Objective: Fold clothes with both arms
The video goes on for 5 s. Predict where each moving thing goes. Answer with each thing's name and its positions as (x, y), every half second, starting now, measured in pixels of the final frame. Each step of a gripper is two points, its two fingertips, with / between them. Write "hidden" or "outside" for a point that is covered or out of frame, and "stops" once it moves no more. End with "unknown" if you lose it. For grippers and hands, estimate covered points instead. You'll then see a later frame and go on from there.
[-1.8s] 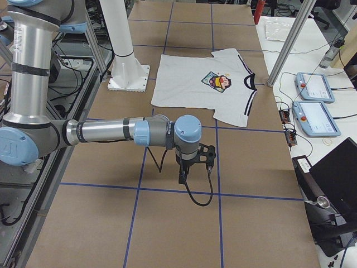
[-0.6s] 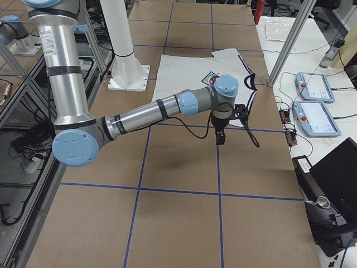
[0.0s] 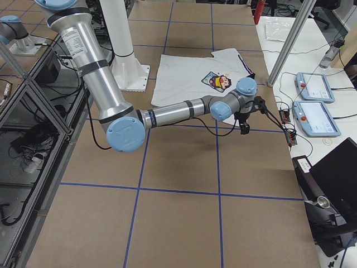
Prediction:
robot's left gripper: outside outside outside outside outside outside outside outside outside outside (223, 3)/(223, 7)
robot's right gripper: (236, 119)/(242, 133) (242, 117)/(247, 129) (244, 120)/(248, 129) (242, 124)/(245, 129) (243, 125)/(244, 126) (245, 116)/(245, 117) (239, 98)/(239, 99) (240, 95)/(240, 95) (242, 95)/(242, 96) (240, 86)/(242, 92) (237, 72)/(239, 81)

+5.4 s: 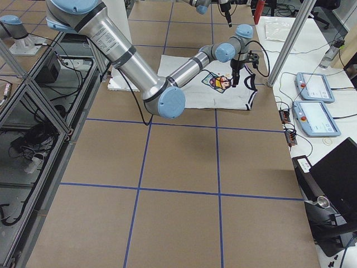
robot's left gripper: (228, 23)/(230, 27) (231, 41)/(233, 46) (231, 46)/(232, 51) (231, 48)/(233, 52) (232, 49)/(232, 51) (233, 50)/(233, 50) (234, 47)/(234, 47) (239, 52)/(239, 52) (236, 62)/(236, 62) (235, 61)/(237, 64) (228, 50)/(231, 55)
robot's right gripper: (233, 76)/(233, 87) (227, 80)/(227, 92) (226, 80)/(227, 92) (226, 80)/(227, 92) (226, 80)/(226, 92) (226, 80)/(226, 92) (226, 81)/(226, 92) (226, 81)/(226, 93) (226, 82)/(227, 94) (226, 83)/(226, 95) (218, 82)/(218, 93)

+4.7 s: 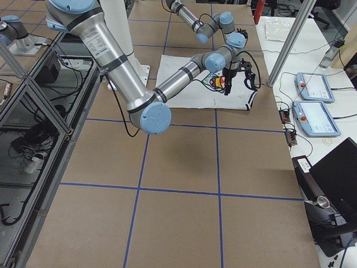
robot's left gripper: (235, 57)/(238, 62) (223, 46)/(225, 50) (207, 31)/(208, 35) (199, 24)/(199, 28) stops
robot's right gripper: (225, 83)/(225, 95) (211, 82)/(211, 94) (190, 82)/(188, 93) (173, 90)/(169, 100) (159, 94)/(154, 104) (156, 96)/(151, 105) (156, 97)/(152, 106) (156, 98)/(152, 107) (155, 100)/(152, 106) (154, 102)/(153, 105) (156, 102)/(155, 102)

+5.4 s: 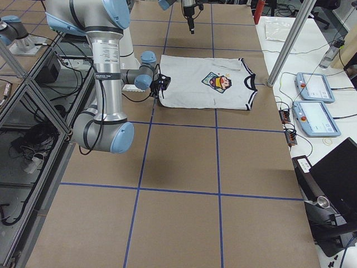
robot's left gripper: (190, 32)/(192, 35) (173, 47)/(176, 51) (165, 51)/(168, 56) (163, 53)/(165, 58) (162, 54)/(163, 59) (162, 55)/(163, 59) (162, 57)/(163, 58) (162, 56)/(163, 56) (158, 47)/(158, 47) (148, 42)/(148, 42) (154, 36)/(154, 36)
robot's right gripper: (158, 98)/(157, 98) (160, 94)/(160, 94) (161, 93)/(160, 93) (161, 93)/(160, 93) (161, 93)/(161, 93) (161, 93)/(161, 93) (161, 93)/(161, 93) (162, 92)/(162, 92) (155, 87)/(154, 88) (144, 83)/(144, 83) (155, 79)/(155, 79)

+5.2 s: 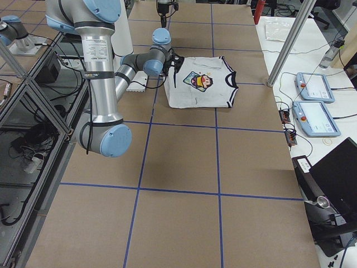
white printed T-shirt: (200, 81) (204, 81) (208, 81) stops
robot's left gripper: (163, 33)/(163, 34) (184, 34)/(184, 35) (204, 40)/(204, 40) (215, 44)/(215, 44) (216, 46)/(216, 46) (216, 46)/(217, 46) (216, 47)/(216, 47) (214, 43)/(218, 47) (212, 39)/(217, 43) stops
robot's right gripper: (166, 75)/(165, 76) (193, 79)/(193, 79) (211, 84)/(211, 85) (218, 89)/(218, 90) (224, 93)/(224, 94) (225, 89)/(224, 90) (225, 88)/(223, 92) (223, 83)/(219, 94) (203, 89)/(199, 100) (194, 94)/(190, 104) (193, 97)/(189, 107)

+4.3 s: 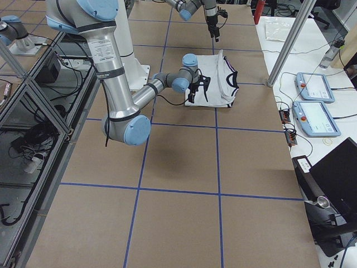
white printed T-shirt: (210, 82) (210, 82) (210, 82) (210, 82) (210, 83) (209, 88) (207, 92) (197, 99) (182, 107) (174, 108) (168, 109)
robot's right gripper: (196, 92)/(193, 103) (193, 95)/(190, 106) (192, 98)/(189, 107) (191, 99)/(188, 107) (190, 103)/(189, 105) (195, 105)/(195, 105) (193, 108)/(193, 108) (171, 115)/(171, 116) (145, 117)/(145, 117) (129, 115)/(129, 115) (133, 113)/(128, 113)

